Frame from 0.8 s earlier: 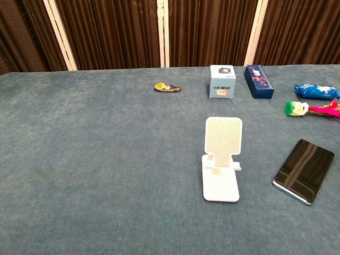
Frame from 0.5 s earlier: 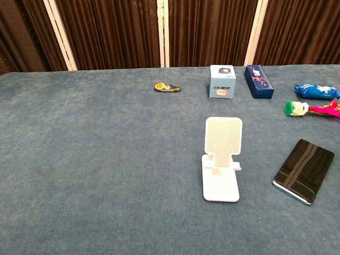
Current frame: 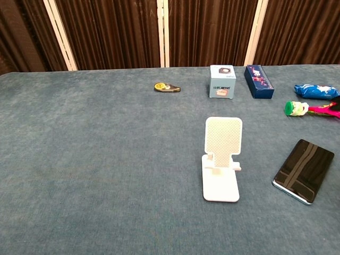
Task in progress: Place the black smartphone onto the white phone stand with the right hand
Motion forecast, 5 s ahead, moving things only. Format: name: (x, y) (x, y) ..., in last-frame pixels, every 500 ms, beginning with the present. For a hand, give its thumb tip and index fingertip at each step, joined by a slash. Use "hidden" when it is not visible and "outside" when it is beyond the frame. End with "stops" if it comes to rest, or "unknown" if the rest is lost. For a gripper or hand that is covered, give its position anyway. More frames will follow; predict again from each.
black smartphone: (304, 171) (304, 171) (304, 171) (304, 171) (307, 170) (318, 160) (314, 121) (280, 95) (246, 96) (234, 110) (226, 121)
right robot hand: (339, 125)/(329, 108) (330, 150)/(279, 150) (328, 155)/(274, 157) (326, 159)/(270, 163) (330, 157)/(277, 160) (339, 149)/(293, 150) (333, 119)/(288, 114) (303, 96)/(254, 92) (266, 104)/(219, 105) (252, 122)/(207, 127) (245, 134)/(199, 140)

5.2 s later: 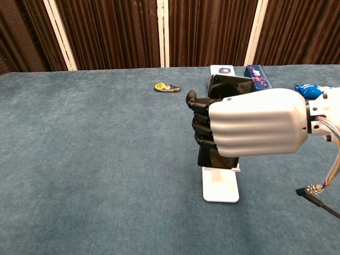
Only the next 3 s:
black smartphone: (225, 122) (232, 116) (233, 124) (233, 125) (229, 124) stops
right robot hand: (244, 135)/(198, 141) (250, 128)/(205, 134) (251, 135)/(206, 141) (255, 135)/(205, 138) (259, 131)/(206, 133) outside outside

